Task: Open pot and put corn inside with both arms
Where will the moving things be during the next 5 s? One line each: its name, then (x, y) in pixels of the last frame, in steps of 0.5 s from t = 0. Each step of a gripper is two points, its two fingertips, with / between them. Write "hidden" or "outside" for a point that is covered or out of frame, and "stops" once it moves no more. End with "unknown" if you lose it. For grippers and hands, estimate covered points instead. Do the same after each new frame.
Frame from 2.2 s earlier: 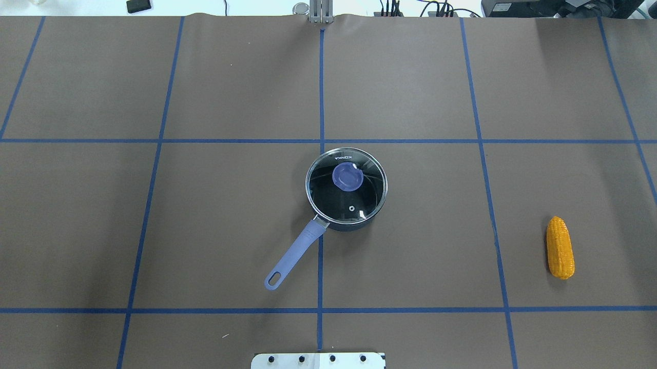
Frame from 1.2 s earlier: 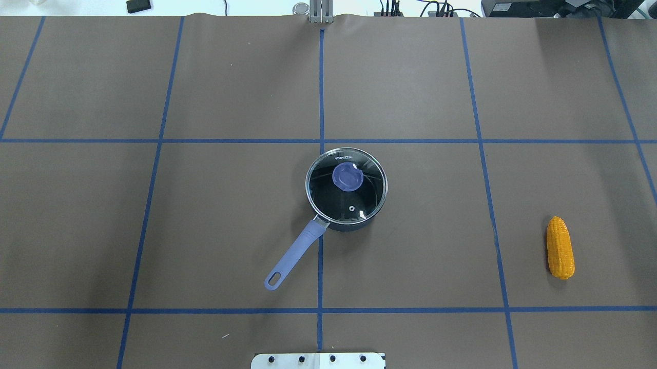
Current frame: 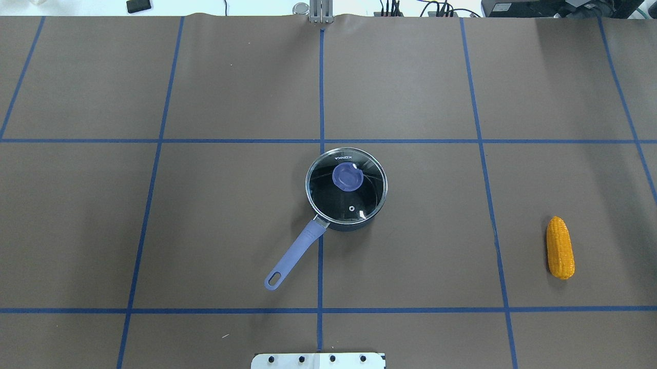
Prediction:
glass lid with blue knob: (347, 186) (347, 186) (347, 186) (347, 186) (347, 186) (347, 186) (347, 186) (347, 186) (348, 186) (347, 185) (314, 184)
robot's left gripper: outside outside/(3, 70) (111, 89)/(152, 90) (215, 123)/(259, 122) (299, 142)/(344, 142) (331, 166)/(374, 167) (331, 172)/(373, 173) (334, 177)/(373, 177) (330, 180)/(366, 181) (336, 180)/(366, 180) (328, 179)/(360, 180)
robot's right gripper: outside outside (656, 91)/outside stops

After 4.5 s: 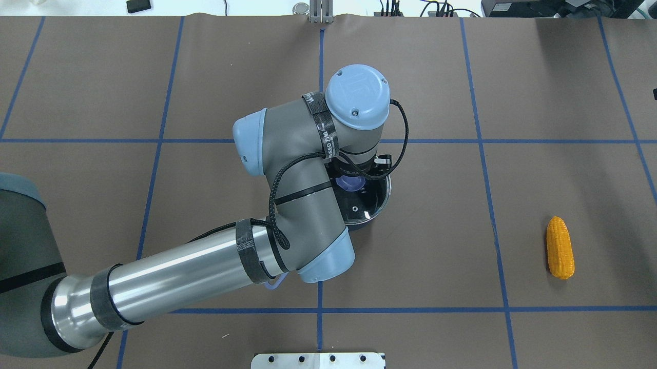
glass lid with blue knob: (350, 186) (316, 184) (249, 179) (149, 177) (82, 186) (75, 200) (77, 205) (83, 206) stops
robot's left gripper: (336, 180)/(365, 180) (333, 178)/(365, 179) (234, 170)/(265, 176) (118, 157)/(147, 170) (61, 173)/(86, 189) (58, 188)/(78, 204) (63, 193)/(81, 208) (65, 191)/(85, 207) (43, 169)/(73, 188) outside outside
robot's right gripper: outside outside outside outside (656, 102)/outside (656, 102)/outside (654, 102)/outside (652, 102)/outside (644, 100)/outside (610, 119)/(649, 118) (584, 164)/(626, 163)

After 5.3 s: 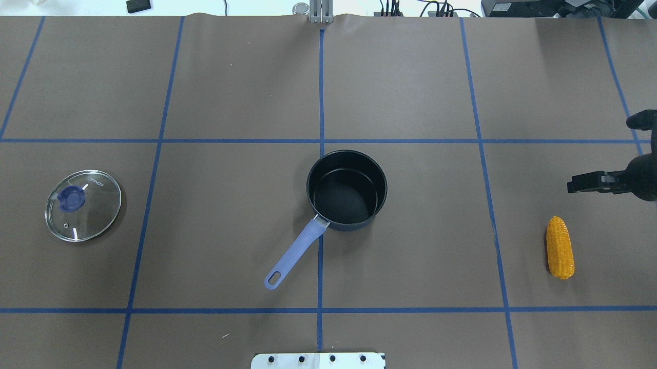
yellow corn cob: (560, 247) (560, 247) (561, 247) (557, 246) (493, 209) (420, 175) (358, 157) (350, 175) (353, 202) stops
robot's right gripper: (571, 188)/(614, 188) (554, 229)/(596, 229) (542, 244)/(581, 244) (547, 246)/(563, 246) (504, 218)/(520, 218) (408, 172)/(424, 175) (353, 152)/(369, 156) (335, 145)/(372, 154) (391, 105)/(432, 113) (540, 75)/(584, 66) outside

